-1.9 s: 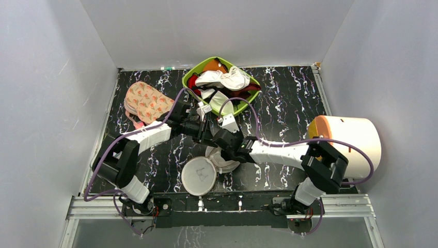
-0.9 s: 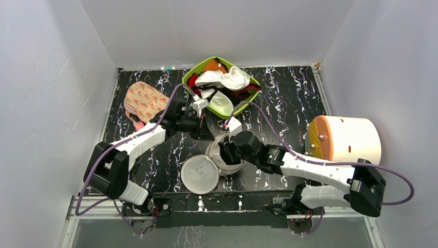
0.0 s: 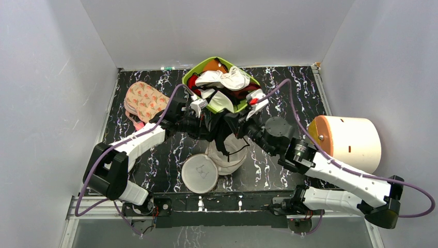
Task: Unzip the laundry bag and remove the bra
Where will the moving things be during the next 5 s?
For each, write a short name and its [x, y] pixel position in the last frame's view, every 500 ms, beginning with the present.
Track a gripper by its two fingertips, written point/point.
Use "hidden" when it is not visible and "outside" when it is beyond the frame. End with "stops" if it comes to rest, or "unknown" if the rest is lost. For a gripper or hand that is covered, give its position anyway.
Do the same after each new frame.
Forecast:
black bra: [221, 130] [227, 100] [226, 50] [219, 25] [212, 25] [209, 47] [215, 70] [223, 79] [225, 81] stops
robot's left gripper: [213, 138]/[213, 138] [210, 137]/[210, 137] [208, 136]/[208, 136] [208, 136]/[208, 136] [208, 136]/[208, 136] [208, 136]/[208, 136] [208, 136]/[208, 136] [208, 136]/[208, 136] [207, 136]/[207, 136] [203, 133]/[209, 136] [188, 119]/[204, 126]
robot's right gripper: [225, 115]/[225, 115] [233, 76]/[233, 76] [238, 42]/[238, 42] outside outside [213, 11]/[213, 11] [216, 53]/[216, 53] [236, 78]/[236, 78] [240, 87]/[240, 87] [238, 79]/[250, 77] [238, 105]/[252, 98]

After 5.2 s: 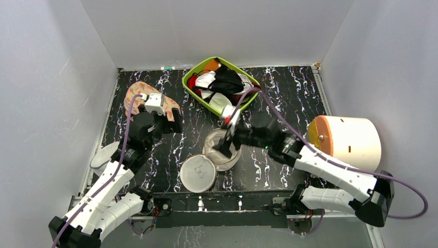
white mesh laundry bag: [211, 160] [211, 160] [211, 160] [211, 159] [213, 156] [221, 149] [225, 148] [229, 148] [232, 151] stops
robot's left gripper: [162, 113]/[182, 116] [155, 114]/[176, 114] [155, 114]/[176, 114] [155, 114]/[176, 114] [155, 114]/[177, 115] [156, 115]/[177, 115] [157, 115]/[178, 115] [157, 115]/[178, 115] [158, 114]/[179, 115] [159, 103]/[180, 103] [135, 56]/[160, 56]
robot's right gripper: [213, 147]/[220, 129] [214, 194]/[207, 178] [212, 190]/[204, 178] [208, 186]/[203, 178] [204, 166]/[204, 166] [227, 151]/[227, 151] [229, 146]/[229, 146] [244, 153]/[244, 153] [242, 145]/[254, 146] [231, 105]/[252, 103] [251, 72]/[276, 69]

